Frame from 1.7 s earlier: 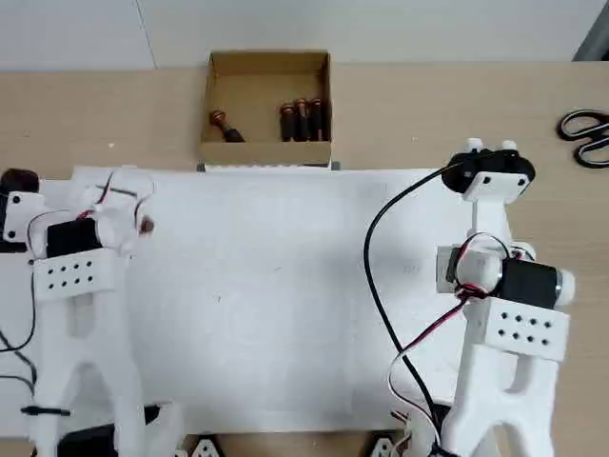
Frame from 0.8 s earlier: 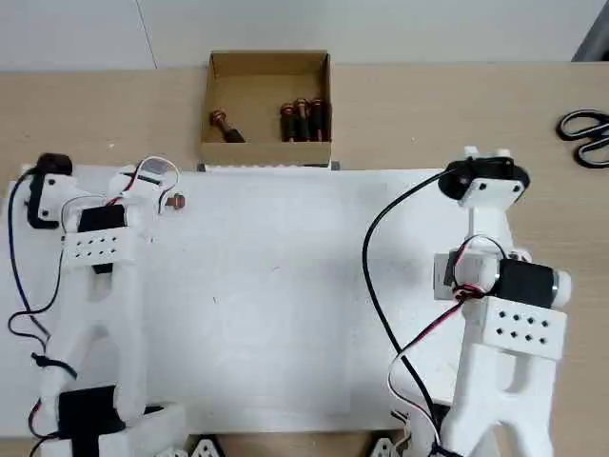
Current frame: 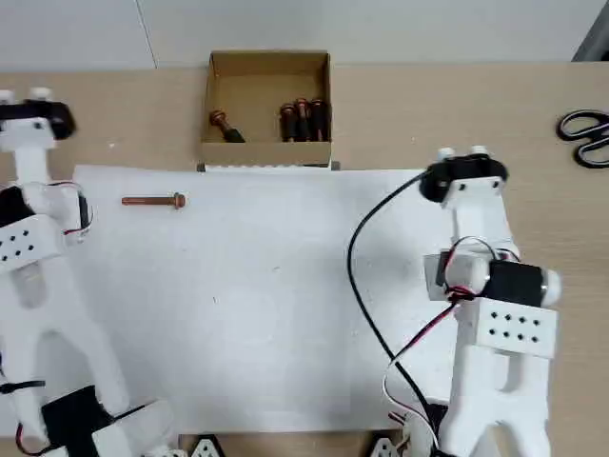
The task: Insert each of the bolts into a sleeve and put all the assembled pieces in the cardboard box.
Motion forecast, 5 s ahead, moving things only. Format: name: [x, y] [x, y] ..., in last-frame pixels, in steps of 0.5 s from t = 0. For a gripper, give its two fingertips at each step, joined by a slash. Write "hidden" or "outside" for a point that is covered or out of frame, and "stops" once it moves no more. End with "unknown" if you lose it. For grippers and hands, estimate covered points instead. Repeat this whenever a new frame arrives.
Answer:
copper bolt: [153, 201] [153, 201] [153, 201] [153, 201] [154, 195] [156, 183] [156, 182] [156, 183] [157, 184] [165, 154] [173, 124]
left gripper: [50, 220]/[88, 217] [74, 192]/[105, 208] [117, 173]/[133, 200] [146, 183]/[150, 211] [156, 185]/[158, 208] [162, 176]/[165, 195] [166, 174]/[170, 189] [169, 174]/[172, 188] [171, 174]/[175, 188] [174, 142]/[181, 154] [178, 111]/[188, 120]
right gripper: [440, 271]/[454, 269] [429, 273]/[444, 270] [425, 279]/[439, 276] [424, 281]/[439, 279] [424, 282]/[439, 279] [424, 282]/[439, 279] [424, 282]/[439, 279] [424, 282]/[439, 279] [424, 282]/[439, 279] [422, 276]/[436, 273] [420, 270]/[434, 266]

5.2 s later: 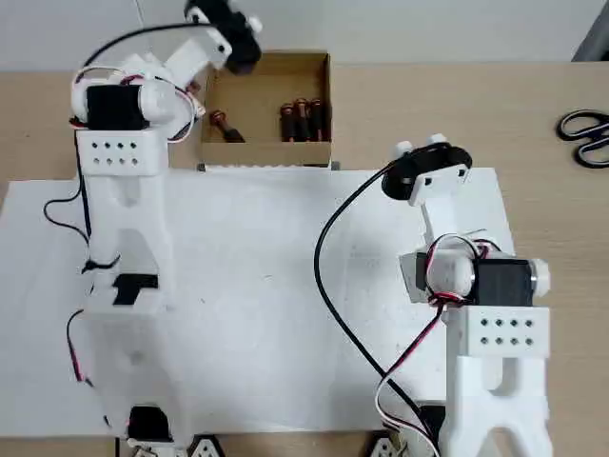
copper bolt: [176, 112] [201, 164] [209, 187] [231, 204] [257, 222] [274, 230] [285, 234] [289, 243] [291, 258] [304, 239] [265, 248]
black sleeve: hidden [427, 277] [391, 281] [358, 284] [327, 287] [314, 292] [313, 299] hidden hidden hidden hidden
left gripper: [179, 98]/[190, 107] [199, 150]/[213, 156] [199, 163]/[219, 165] [218, 180]/[237, 179] [243, 201]/[259, 197] [261, 211]/[275, 207] [274, 214]/[289, 210] [279, 223]/[293, 219] [283, 238]/[297, 234] [293, 220]/[307, 216] [250, 233]/[266, 229]
right gripper: [419, 268]/[433, 264] [417, 279]/[435, 271] [379, 282]/[400, 272] [345, 285]/[367, 274] [315, 288]/[336, 277] [304, 295]/[324, 283] [305, 303]/[325, 292] [305, 310]/[325, 299] stops

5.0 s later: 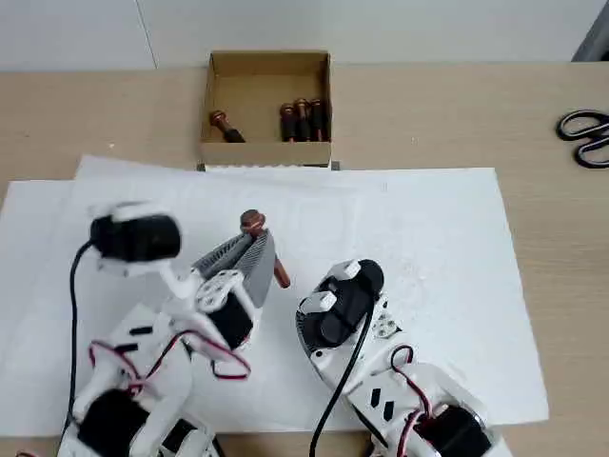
copper bolt: [265, 248] [268, 259] [284, 272] [288, 273] [294, 291] [300, 307] [308, 316] [315, 324] [326, 315] [349, 268] [355, 200]
left gripper: [250, 233]/[266, 229] [251, 246]/[269, 242] [269, 258]/[286, 254] [274, 259]/[290, 257] [280, 273]/[297, 274] [282, 284]/[303, 290] [283, 284]/[311, 301] [267, 275]/[297, 306] [190, 239]/[203, 244] [138, 202]/[145, 201] [159, 195]/[167, 195]
right gripper: [302, 310]/[322, 299] [299, 310]/[319, 299] [299, 310]/[319, 299] [296, 314]/[316, 302] [297, 318]/[317, 307] [301, 319]/[321, 308] [304, 321]/[324, 309] [308, 324]/[328, 313] [312, 305]/[333, 295] [334, 259]/[356, 250] [337, 192]/[364, 185]

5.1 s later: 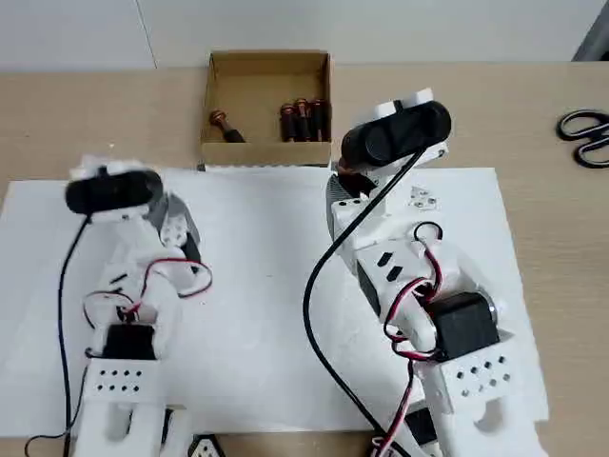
copper bolt: [356, 187] [363, 191] [354, 152] [332, 88] [308, 83] [288, 97] [272, 117] [270, 122] stops
black sleeve: [358, 189] [364, 193] [356, 155] [332, 90] [308, 86] hidden hidden [259, 127] stops
left gripper: [164, 194]/[171, 193] [169, 225]/[175, 224] [177, 257]/[184, 256] [179, 263]/[186, 262] stops
right gripper: [338, 178]/[365, 172] [344, 180]/[370, 174] [338, 148]/[363, 142] [321, 91]/[341, 85] [298, 89]/[318, 83] [279, 102]/[300, 94] [264, 111]/[291, 100] [276, 98]/[308, 87] [297, 88]/[328, 77] [310, 64]/[344, 56] [329, 62]/[369, 59]

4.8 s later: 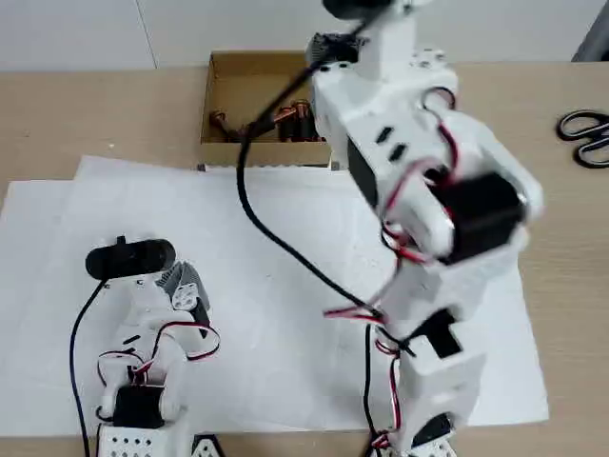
right gripper: [317, 40]/[354, 36] [348, 96]/[392, 92] [409, 225]/[440, 222] [416, 291]/[438, 288] [407, 303]/[426, 301] [400, 317]/[418, 316] [396, 327]/[413, 325] stops

